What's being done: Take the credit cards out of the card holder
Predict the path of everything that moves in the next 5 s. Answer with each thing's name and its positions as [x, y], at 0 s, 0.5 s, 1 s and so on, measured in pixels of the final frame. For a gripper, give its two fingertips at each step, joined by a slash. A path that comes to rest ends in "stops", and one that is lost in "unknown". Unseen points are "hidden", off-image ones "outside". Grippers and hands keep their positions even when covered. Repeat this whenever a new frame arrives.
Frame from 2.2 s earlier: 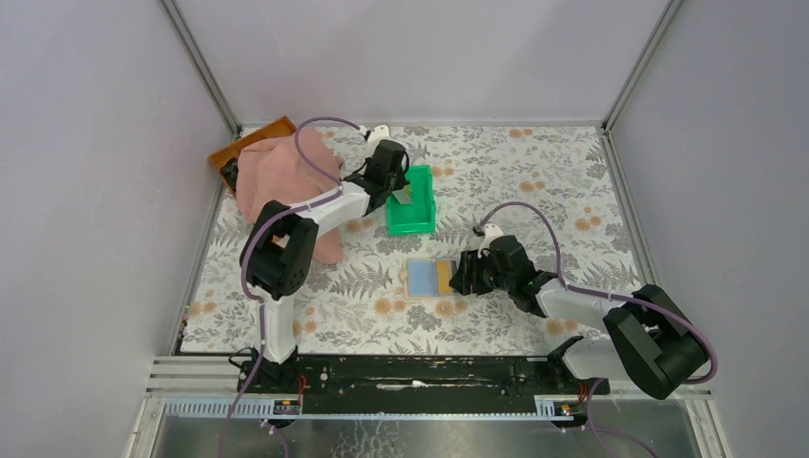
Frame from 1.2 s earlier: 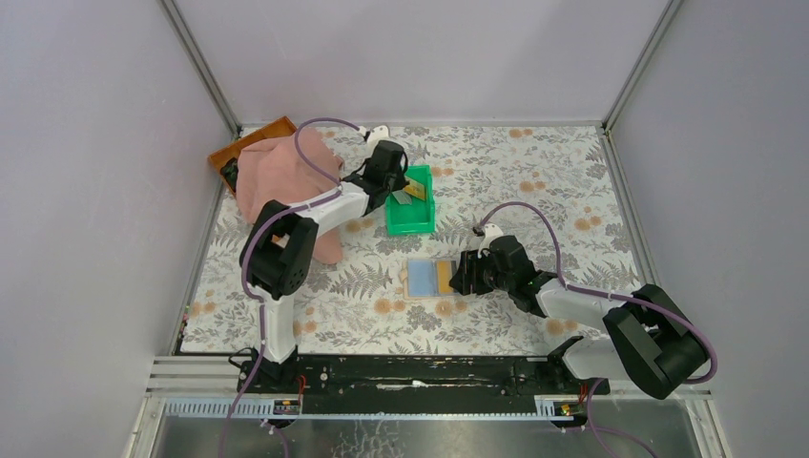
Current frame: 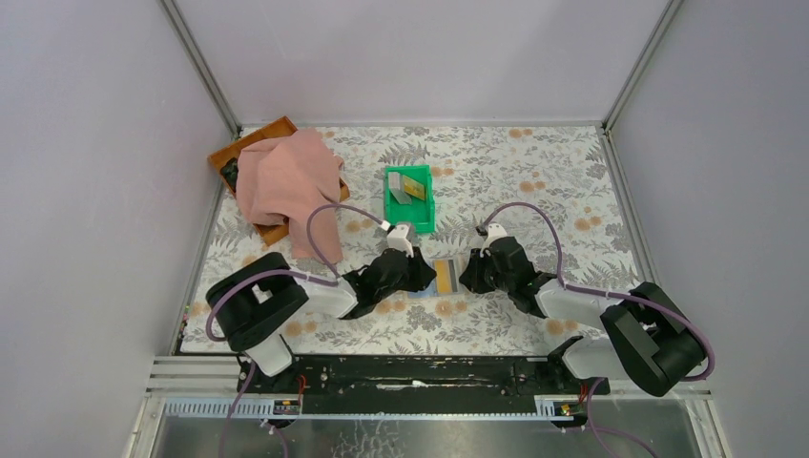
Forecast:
gold card with black stripe: [445, 277] [445, 277] [446, 275] [446, 275] [439, 278] [428, 280] [435, 286] [445, 309] [443, 302] [440, 300] [437, 310]
robot's left gripper: [430, 271]/[436, 272] [433, 280]/[441, 280] [440, 280]/[447, 279] [442, 280]/[442, 280] [433, 280]/[433, 280] [419, 284]/[419, 284] [427, 288]/[427, 288] [435, 312]/[435, 312] [437, 300]/[437, 300] [432, 294]/[432, 294] [430, 282]/[431, 293]
robot's right gripper: [460, 278]/[462, 277] [459, 278]/[462, 278] [461, 277]/[463, 277] [461, 277]/[463, 277] [460, 278]/[462, 277] [460, 278]/[462, 278] [457, 257]/[468, 252] [447, 278]/[457, 266] [445, 287]/[451, 278] [446, 281]/[446, 281] [439, 295]/[439, 295]

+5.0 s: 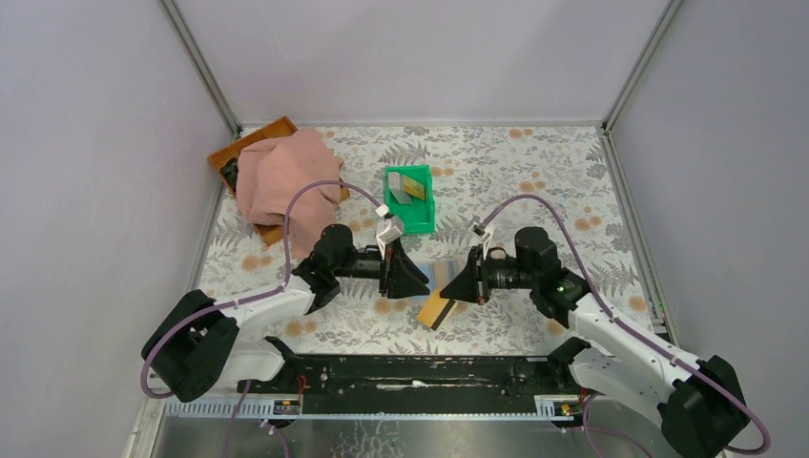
gold card with black stripe: [437, 309] [435, 321] [435, 321] [436, 323] [435, 288] [437, 275] [438, 271] [434, 282] [435, 282] [437, 271] [423, 214]
robot's left gripper: [430, 282]/[431, 292] [432, 290]/[432, 299] [436, 297]/[433, 306] [437, 307]/[437, 307] [430, 270]/[430, 270] [428, 251]/[428, 251] [435, 250]/[434, 256] [438, 263]/[437, 266] [436, 269]/[436, 272] [435, 264]/[435, 264] [415, 198]/[415, 198]
robot's right gripper: [440, 294]/[440, 294] [436, 305]/[436, 305] [436, 305]/[436, 305] [437, 307]/[437, 307] [441, 292]/[451, 275] [440, 288]/[446, 278] [443, 287]/[443, 287] [442, 297]/[442, 297] [442, 298]/[442, 298] [442, 296]/[450, 282] [475, 260]/[492, 255]

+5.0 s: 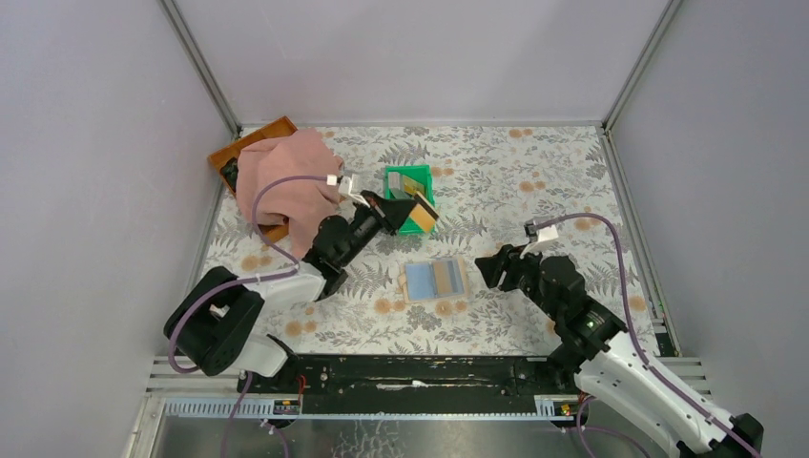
gold card with black stripe: [423, 214] [411, 192] [410, 189] [408, 188] [408, 188] [413, 190] stops
robot's left gripper: [416, 199]/[416, 199] [401, 179]/[401, 179] [400, 175]/[400, 175] [397, 171]/[397, 171] [396, 169]/[398, 168] [387, 172]/[400, 166] [404, 195]/[404, 195] [402, 267]/[402, 267] [410, 275]/[410, 275] stops
robot's right gripper: [475, 260]/[492, 255] [466, 269]/[483, 264] [465, 270]/[481, 264] [463, 271]/[479, 265] [462, 272]/[479, 266] [461, 273]/[477, 267] [466, 277]/[466, 277] [452, 277]/[458, 275] [452, 279]/[461, 277] [455, 277]/[468, 274] [454, 279]/[461, 277]

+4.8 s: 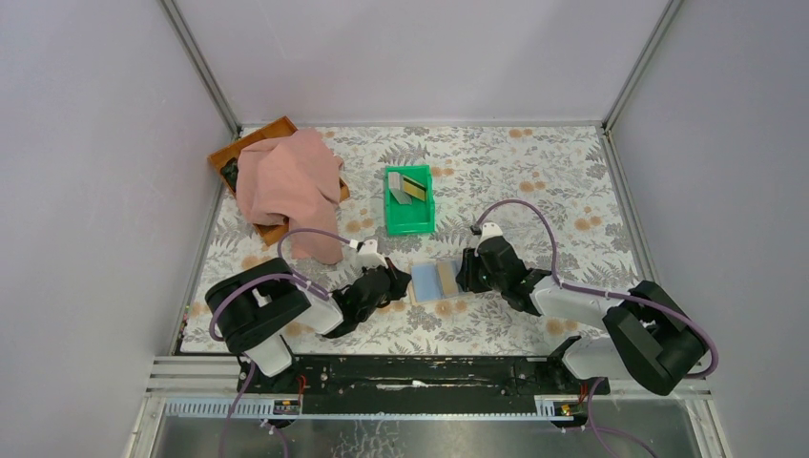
robot's left gripper: [409, 276]/[409, 276] [409, 276]/[409, 276] [409, 276]/[409, 276] [411, 276]/[411, 276] [407, 277]/[407, 277] [416, 272]/[416, 272] [427, 282]/[427, 282] [428, 282]/[428, 282] [425, 283]/[425, 283] [425, 284]/[425, 284] [420, 278]/[436, 279]
robot's right gripper: [456, 278]/[465, 276] [455, 277]/[458, 277] [450, 277]/[451, 276] [436, 279]/[438, 278] [434, 279]/[435, 278] [439, 277]/[440, 276] [447, 277]/[449, 277] [453, 278]/[455, 278] [454, 277]/[458, 276] [468, 278]/[468, 278] [463, 282]/[463, 282]

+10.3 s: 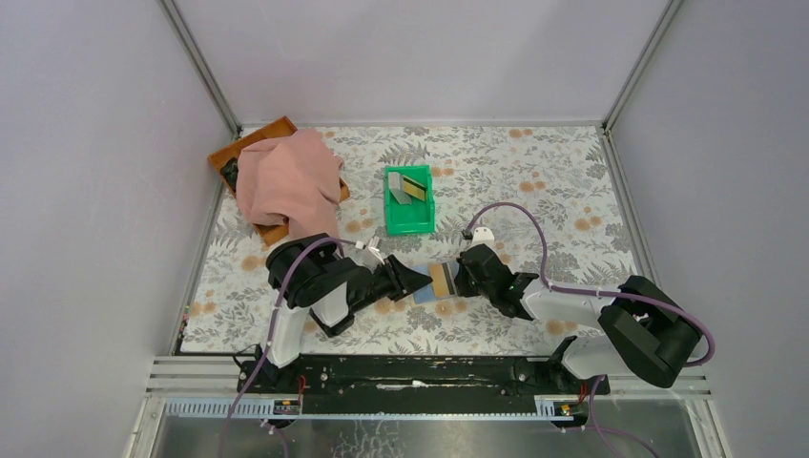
gold card with black stripe: [441, 281] [441, 281] [444, 278] [446, 277] [448, 276] [445, 277] [443, 278] [438, 279] [430, 279] [422, 271] [429, 271]
robot's left gripper: [425, 279]/[430, 276] [431, 278]/[437, 275] [437, 276]/[441, 273] [442, 274]/[446, 271] [446, 272]/[448, 271] [442, 278]/[445, 276] [437, 282]/[439, 280] [437, 282]/[437, 282] [423, 283]/[423, 283] [415, 275]/[415, 275] [430, 274]/[430, 274]

